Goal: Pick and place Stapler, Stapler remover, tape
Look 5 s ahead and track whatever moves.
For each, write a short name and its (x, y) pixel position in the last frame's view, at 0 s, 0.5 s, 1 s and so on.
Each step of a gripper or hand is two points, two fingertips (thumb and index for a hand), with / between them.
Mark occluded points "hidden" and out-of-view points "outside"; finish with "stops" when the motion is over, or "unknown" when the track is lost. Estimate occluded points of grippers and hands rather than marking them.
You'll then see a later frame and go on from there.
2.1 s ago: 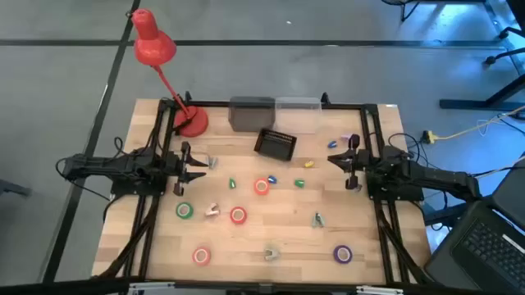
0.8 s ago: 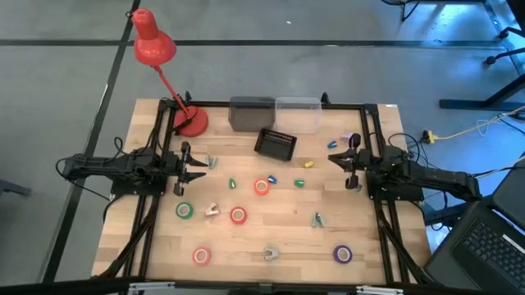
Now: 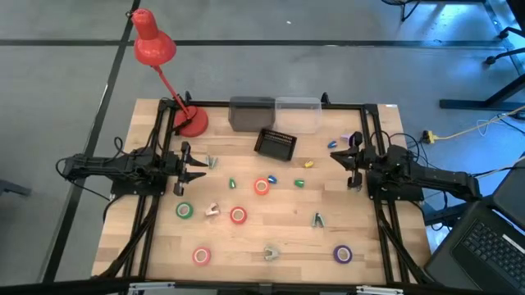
robot's left gripper: (208, 167)/(207, 173) (204, 159)/(203, 166) (205, 157)/(204, 164) (177, 117)/(181, 118) stops

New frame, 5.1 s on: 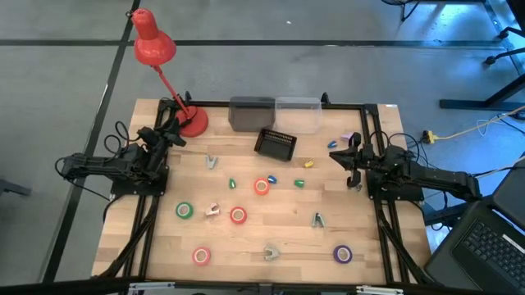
robot's left gripper: (174, 117)/(178, 117) (198, 136)/(199, 140) (201, 153)/(200, 159) stops
robot's right gripper: (330, 155)/(330, 153) (326, 162)/(326, 160) (325, 147)/(326, 146) (347, 139)/(348, 137) (349, 140)/(350, 138) (348, 142)/(350, 136) (348, 137)/(350, 132) (347, 138)/(349, 134) (346, 139)/(348, 134) (348, 140)/(350, 134) (338, 130)/(339, 128)

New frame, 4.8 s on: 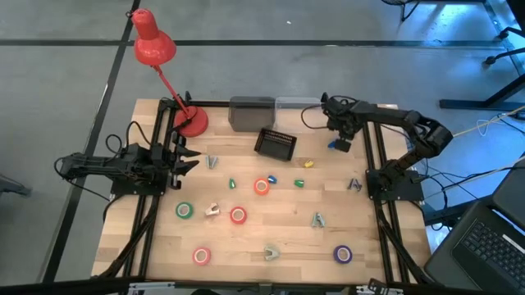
hand on the right: outside outside (317, 283)/(323, 276) (305, 270)/(315, 263) outside outside outside outside outside outside outside
robot's left gripper: (201, 154)/(201, 161) (201, 154)/(201, 160) (201, 152)/(200, 159) (201, 153)/(201, 159) (203, 154)/(203, 161) (206, 157)/(205, 163) (208, 163)/(206, 169) (204, 192)/(203, 197) (189, 207)/(189, 212) (185, 202)/(184, 208) (183, 198)/(184, 203)
robot's right gripper: (348, 134)/(348, 133) (315, 118)/(316, 116) (291, 112)/(291, 110) (286, 115)/(289, 107) (292, 119)/(297, 109) (297, 171)/(296, 161) (299, 198)/(298, 188) stops

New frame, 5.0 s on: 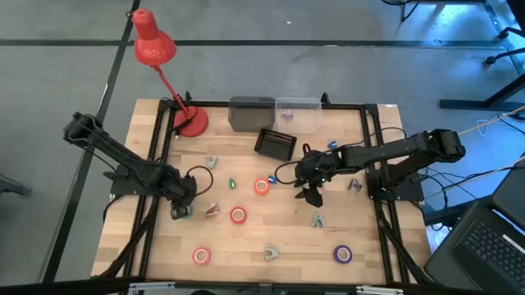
green tape roll: (185, 211) hidden hidden (239, 146) (245, 122) (246, 114) hidden hidden (240, 117) stops
robot's left gripper: (183, 198)/(184, 203) (184, 199)/(185, 205) (201, 197)/(201, 198) (240, 151)/(240, 152) (243, 111)/(243, 113) (245, 106)/(245, 107) (237, 111)/(239, 114) (245, 108)/(252, 119) (243, 160)/(244, 172) (224, 167)/(224, 180) (224, 166)/(224, 179)
robot's right gripper: (296, 198)/(295, 187) (296, 198)/(295, 187) (295, 196)/(295, 186) (301, 180)/(304, 169) (301, 177)/(303, 166) (303, 178)/(305, 167) (303, 178)/(305, 167) (303, 178)/(304, 167) (309, 175)/(309, 164) (310, 169)/(308, 158) (311, 168)/(309, 159)

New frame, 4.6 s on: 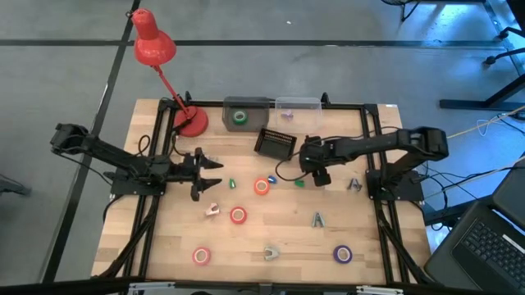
robot's left gripper: (224, 167)/(224, 180) (224, 166)/(224, 179) (224, 166)/(224, 179) (223, 161)/(224, 174) (223, 163)/(224, 176) (223, 163)/(224, 176) (223, 164)/(224, 177) (224, 169)/(224, 182) (211, 153)/(217, 156) (205, 152)/(211, 155) (199, 159)/(206, 161)
robot's right gripper: (311, 169)/(308, 158) (311, 167)/(310, 161) (311, 165)/(310, 163) (284, 144)/(284, 142) (276, 142)/(277, 140) (276, 146)/(277, 135) (274, 164)/(273, 151) (298, 182)/(298, 170) (302, 177)/(303, 166) stops

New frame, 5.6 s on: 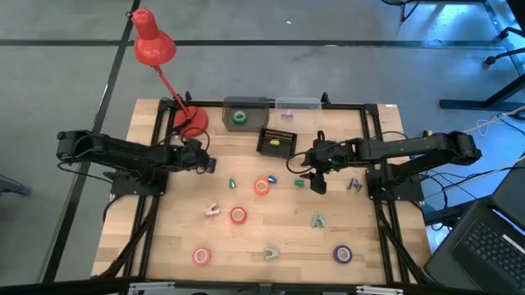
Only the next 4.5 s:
grey staple remover: (212, 162) hidden (229, 157) (247, 159) (266, 160) (277, 162) (277, 162) (277, 162) (281, 158) (287, 151)
robot's left gripper: (202, 157)/(209, 159) (207, 157)/(208, 157) (229, 152)/(230, 152) (245, 153)/(245, 153) (273, 156)/(273, 156) (277, 156)/(277, 156) (277, 156)/(277, 156) (277, 156)/(277, 156) (276, 156)/(276, 157) (276, 144)/(278, 154)
robot's right gripper: (300, 176)/(302, 166) (300, 176)/(301, 166) (300, 176)/(301, 166) (287, 175)/(287, 164) (283, 176)/(283, 164) (284, 172)/(285, 161) (279, 172)/(280, 162) (279, 169)/(279, 168) (281, 165)/(281, 165) (294, 147)/(294, 147)

